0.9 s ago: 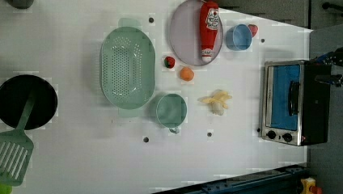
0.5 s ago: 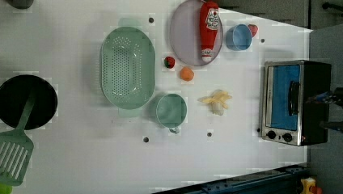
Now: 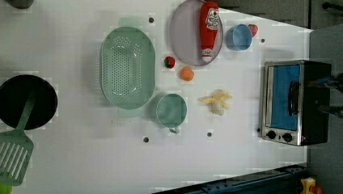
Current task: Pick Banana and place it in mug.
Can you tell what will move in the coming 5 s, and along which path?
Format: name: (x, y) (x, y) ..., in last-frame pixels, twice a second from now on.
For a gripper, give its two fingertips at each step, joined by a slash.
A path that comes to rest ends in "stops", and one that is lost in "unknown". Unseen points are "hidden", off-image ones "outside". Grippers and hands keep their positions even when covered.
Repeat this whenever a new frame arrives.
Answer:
peeled banana toy: (217, 101) (217, 101) (217, 101) (217, 102) (219, 102) (241, 95) (278, 84) (262, 90) (228, 101) (194, 112) (177, 111)
black robot gripper: (308, 84)/(319, 109) (260, 89)/(275, 102) (228, 94)/(245, 100) (213, 102)/(230, 105) (211, 106)/(224, 107) (232, 98)/(241, 99) (266, 86)/(273, 88) (249, 92)/(255, 94) (216, 103)/(222, 105) (183, 114)/(189, 116) (178, 109)/(187, 112)

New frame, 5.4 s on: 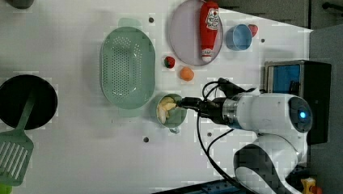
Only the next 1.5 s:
black robot gripper: (176, 103)/(189, 107) (226, 88)/(245, 103) (288, 78)/(304, 100) outside

